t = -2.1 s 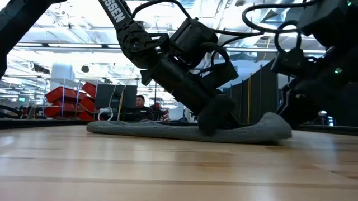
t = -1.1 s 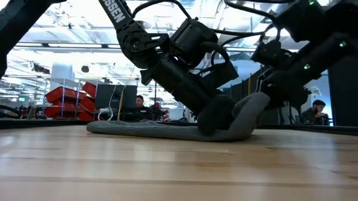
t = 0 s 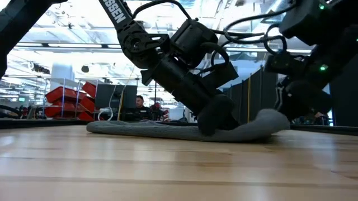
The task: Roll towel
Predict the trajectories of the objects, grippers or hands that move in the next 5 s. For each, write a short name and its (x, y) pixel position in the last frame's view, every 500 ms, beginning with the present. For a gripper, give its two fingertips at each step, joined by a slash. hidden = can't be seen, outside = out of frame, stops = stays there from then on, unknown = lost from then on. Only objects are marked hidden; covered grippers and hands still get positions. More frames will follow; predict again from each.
gray towel: (192, 130) (194, 131) (194, 129) (194, 130) (195, 131) (195, 130) (191, 128) (185, 128) (180, 127) (174, 127) (164, 127)
left gripper: (241, 130)/(238, 128) (242, 130)/(239, 128) (242, 130)/(239, 128) (243, 130)/(239, 128) (243, 130)/(240, 128) (243, 130)/(240, 128) (241, 130)/(238, 128) (234, 127)/(232, 125) (224, 124)/(225, 121) (215, 116)/(217, 112) (213, 94)/(217, 91)
right gripper: (274, 123)/(271, 121) (278, 131)/(275, 129) (253, 110)/(251, 108) (260, 115)/(258, 113) (275, 128)/(273, 126) (266, 121)/(264, 119) (247, 109)/(245, 107) (240, 106)/(238, 104) (238, 106)/(236, 104) (234, 109)/(232, 106) (223, 120)/(220, 118)

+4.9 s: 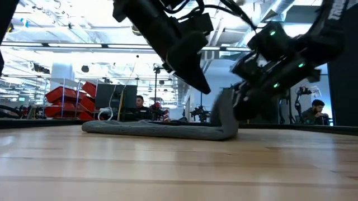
gray towel: (166, 126) (154, 128) (160, 128) (170, 128) (179, 128) (189, 128) (189, 130) (189, 131) (189, 132) (187, 130) (185, 129)
left gripper: (207, 94)/(210, 92) (238, 93)/(242, 88) (193, 133)/(197, 131) (198, 113)/(203, 110) (204, 93)/(208, 90) (209, 73)/(214, 69) (221, 93)/(223, 90) (232, 113)/(232, 110) (244, 132)/(241, 131) stops
right gripper: (225, 119)/(223, 117) (211, 126)/(209, 123) (209, 126)/(207, 124) (225, 116)/(222, 114) (240, 106)/(237, 103) (255, 96)/(252, 93) (263, 109)/(260, 106) (271, 122)/(268, 119) (279, 136)/(276, 133) (262, 120)/(259, 117) (247, 110)/(245, 108)

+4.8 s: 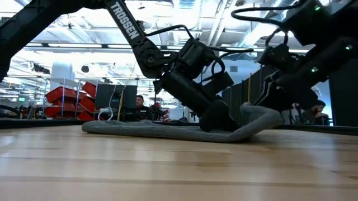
gray towel: (186, 129) (183, 128) (182, 129) (184, 130) (188, 131) (189, 132) (185, 132) (187, 133) (182, 133) (179, 133) (178, 133)
left gripper: (243, 132)/(240, 130) (243, 132)/(240, 130) (242, 132)/(239, 130) (242, 132)/(239, 130) (243, 132)/(239, 131) (243, 132)/(239, 131) (242, 132)/(239, 131) (247, 133)/(244, 131) (248, 119)/(249, 116) (250, 120)/(251, 118) (254, 126)/(252, 124)
right gripper: (251, 110)/(249, 108) (240, 110)/(238, 108) (231, 113)/(229, 111) (239, 119)/(237, 117) (270, 128)/(268, 126) (279, 133)/(276, 131) (277, 135)/(274, 133) (287, 138)/(283, 135) (298, 140)/(293, 137) (288, 132)/(284, 129) (273, 122)/(270, 119)

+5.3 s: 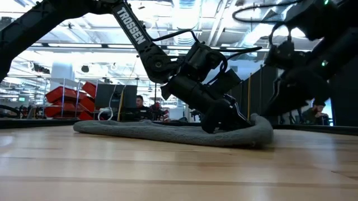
gray towel: (178, 133) (180, 134) (179, 134) (176, 133) (172, 133) (169, 132) (164, 130) (154, 128) (149, 127) stops
left gripper: (256, 130)/(252, 128) (256, 130)/(252, 128) (256, 130)/(252, 128) (244, 126)/(243, 124) (230, 122)/(230, 119) (211, 127)/(213, 125) (204, 132)/(208, 130) (202, 131)/(205, 130) (193, 116)/(196, 114) (188, 93)/(191, 90) (202, 67)/(206, 63)
right gripper: (263, 116)/(261, 113) (290, 132)/(286, 128) (277, 137)/(274, 134) (266, 133)/(264, 130) (259, 127)/(257, 125) (249, 121)/(247, 119) (239, 112)/(237, 110) (220, 117)/(218, 115) (210, 121)/(208, 119) (204, 124)/(202, 122) (201, 125)/(199, 123)

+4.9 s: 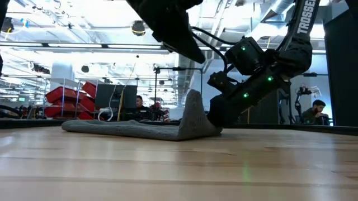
left gripper: (201, 64)/(205, 60) (203, 79)/(208, 74) (229, 98)/(233, 91) (229, 104)/(234, 97) (182, 116)/(186, 113) (164, 129)/(171, 126) (169, 132)/(176, 129) (171, 133)/(179, 130) (172, 133)/(179, 131) (172, 133)/(180, 131) (175, 90)/(178, 88)
right gripper: (201, 125)/(199, 123) (201, 125)/(199, 123) (201, 125)/(199, 123) (201, 125)/(199, 123) (203, 126)/(201, 123) (199, 109)/(197, 106) (199, 118)/(196, 115) (196, 119)/(194, 116) (202, 108)/(200, 106) (203, 112)/(201, 110) (206, 76)/(203, 73)

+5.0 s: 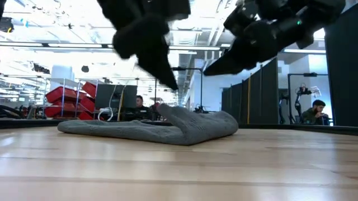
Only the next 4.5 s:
gray towel: (154, 128) (154, 128) (161, 127) (160, 129) (158, 131) (164, 132) (169, 132) (170, 132) (173, 132) (175, 132)
left gripper: (175, 90)/(178, 88) (169, 103)/(172, 102) (178, 127)/(180, 125) (175, 128)/(178, 126) (172, 128)/(176, 127) (172, 129)/(177, 127) (176, 129)/(182, 128) (182, 129)/(189, 127) (186, 129)/(193, 128) (186, 130)/(193, 128)
right gripper: (206, 76)/(203, 73) (186, 110)/(183, 107) (190, 109)/(187, 106) (203, 114)/(201, 112) (217, 120)/(214, 117) (215, 124)/(212, 122) (215, 126)/(213, 124) (219, 127)/(216, 125) (228, 125)/(225, 122) (236, 121)/(233, 119)

